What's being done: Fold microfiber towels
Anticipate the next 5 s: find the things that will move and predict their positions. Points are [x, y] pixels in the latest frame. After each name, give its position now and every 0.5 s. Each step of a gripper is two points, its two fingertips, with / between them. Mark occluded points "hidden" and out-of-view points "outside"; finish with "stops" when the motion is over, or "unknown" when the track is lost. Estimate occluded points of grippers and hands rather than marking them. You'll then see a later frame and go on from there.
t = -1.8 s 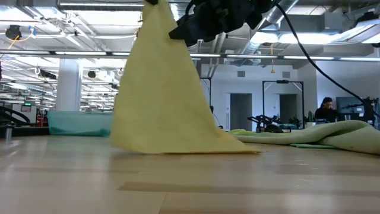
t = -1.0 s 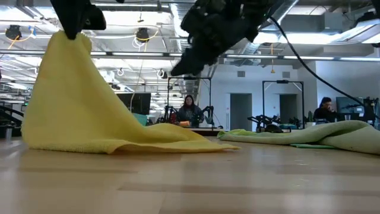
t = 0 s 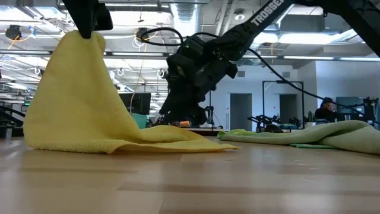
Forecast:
yellow microfiber towel: [96, 117] [96, 117] [97, 117] [98, 117] [98, 116] [97, 116] [97, 114] [106, 111] [126, 110] [147, 109] [162, 110]
robot's left gripper: [87, 39]/[87, 39] [88, 39]/[88, 39] [89, 38]/[89, 38] [93, 39]/[93, 39] [93, 39]/[93, 39] [93, 39]/[93, 39] [73, 40]/[73, 40] [32, 49]/[32, 49] [102, 54]/[102, 54] [131, 48]/[131, 48] [85, 80]/[85, 80]
robot's right gripper: [161, 113]/[165, 122] [162, 115]/[167, 124] [163, 118]/[167, 125] [163, 129]/[168, 137] [155, 120]/[157, 127] [150, 117]/[152, 122] [152, 114]/[152, 114] [173, 72]/[173, 72] [201, 49]/[201, 49] [209, 56]/[209, 56] [229, 83]/[229, 83]

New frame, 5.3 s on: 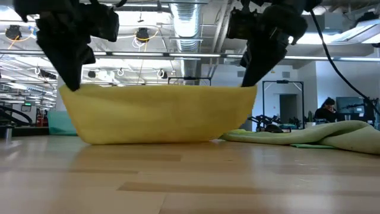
yellow microfiber towel: [160, 117] [161, 124] [164, 125] [166, 130] [167, 136] [167, 136] [167, 136] [167, 136] [167, 136] [170, 136] [173, 134]
robot's left gripper: [76, 92]/[76, 92] [69, 108]/[69, 108] [65, 115]/[64, 115] [31, 141]/[19, 136] [88, 107]/[80, 100] [128, 129]/[124, 132] [132, 132]/[129, 135] [129, 130]/[125, 133] [129, 130]/[125, 133] [135, 136]/[133, 141] [134, 140]/[134, 141]
robot's right gripper: [244, 90]/[244, 91] [251, 98]/[251, 98] [256, 96]/[255, 97] [259, 97]/[258, 97] [259, 96]/[259, 97] [256, 94]/[255, 95] [253, 93]/[253, 94] [252, 92]/[251, 93] stops

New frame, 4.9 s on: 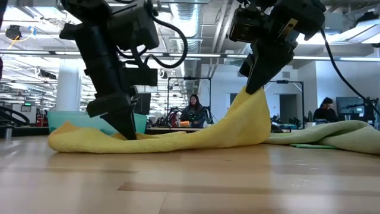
yellow microfiber towel: [172, 135] [178, 132] [180, 131] [180, 132] [179, 131] [178, 129] [175, 126] [175, 127] [177, 127] [178, 129] [179, 132]
robot's left gripper: [135, 138]/[134, 140] [138, 137]/[138, 137] [136, 126]/[136, 126] [132, 127]/[134, 127] [129, 133]/[135, 134] [137, 131]/[137, 131] [122, 124]/[122, 124] [124, 123]/[125, 123] [125, 115]/[129, 115] [138, 106]/[136, 107] [143, 114]/[141, 115]

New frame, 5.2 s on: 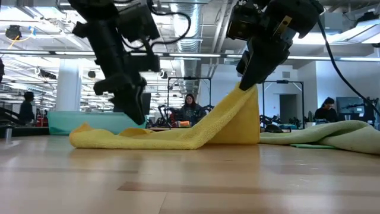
yellow microfiber towel: [179, 133] [179, 133] [179, 133] [179, 133] [178, 132] [178, 132] [179, 131] [180, 128] [182, 130] [185, 133] [188, 134]
robot's left gripper: [143, 122]/[141, 124] [143, 128]/[141, 132] [145, 128]/[144, 131] [144, 130]/[144, 131] [135, 132]/[135, 132] [135, 130]/[136, 130] [133, 127]/[138, 128] [137, 108]/[140, 111] [131, 110]/[135, 112] [127, 113]/[130, 113] [117, 101]/[114, 100]
robot's right gripper: [242, 89]/[242, 89] [242, 89]/[242, 90] [241, 89]/[241, 89] [241, 89]/[241, 89] [243, 90]/[243, 91] [243, 91]/[242, 91] [241, 91]/[241, 92] [243, 92]/[242, 92] [243, 92]/[243, 93] [244, 92]/[243, 93] [256, 89]/[254, 91]

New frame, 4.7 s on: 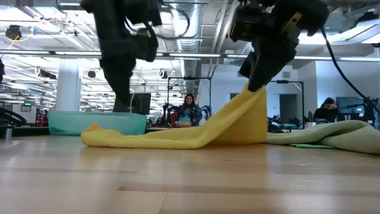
yellow microfiber towel: [186, 133] [189, 134] [191, 136] [194, 137] [195, 137] [197, 136] [197, 136] [197, 136] [195, 135] [199, 127] [202, 121]
robot's left gripper: [126, 105]/[126, 103] [116, 100]/[113, 99] [102, 126]/[97, 124] [96, 136]/[92, 137] [104, 121]/[104, 121] [115, 107]/[115, 107] [115, 107]/[115, 107] [114, 107]/[114, 107] [114, 107]/[114, 107] [105, 108]/[105, 108] [123, 77]/[123, 77]
robot's right gripper: [252, 90]/[251, 91] [258, 88]/[254, 93] [259, 82]/[254, 96] [264, 79]/[258, 91] [262, 89]/[262, 98] [260, 104]/[266, 114] [255, 114]/[263, 123] [254, 131]/[262, 140] [254, 132]/[254, 134] [242, 99]/[242, 100] [259, 84]/[259, 84]

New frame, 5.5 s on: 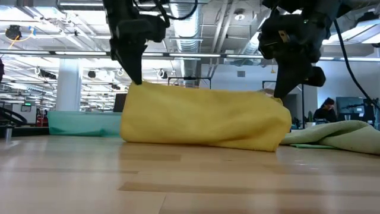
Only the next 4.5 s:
yellow microfiber towel: [204, 117] [203, 128] [201, 129] [201, 132] [201, 136] [201, 139] [199, 139] [194, 138] [188, 135] [193, 127]
robot's left gripper: [138, 84]/[138, 84] [141, 106]/[141, 106] [146, 106]/[146, 106] [150, 105]/[153, 106] [143, 107]/[142, 105] [132, 118]/[124, 122] [128, 131]/[121, 137] [118, 138]/[117, 139] [126, 99]/[126, 99] [176, 79]/[176, 79]
robot's right gripper: [277, 97]/[277, 97] [275, 114]/[275, 114] [272, 116]/[273, 116] [264, 114]/[268, 117] [252, 105]/[263, 113] [243, 80]/[251, 91] [242, 78]/[249, 88] [243, 76]/[250, 86] [253, 56]/[257, 66] [255, 56]/[259, 66]

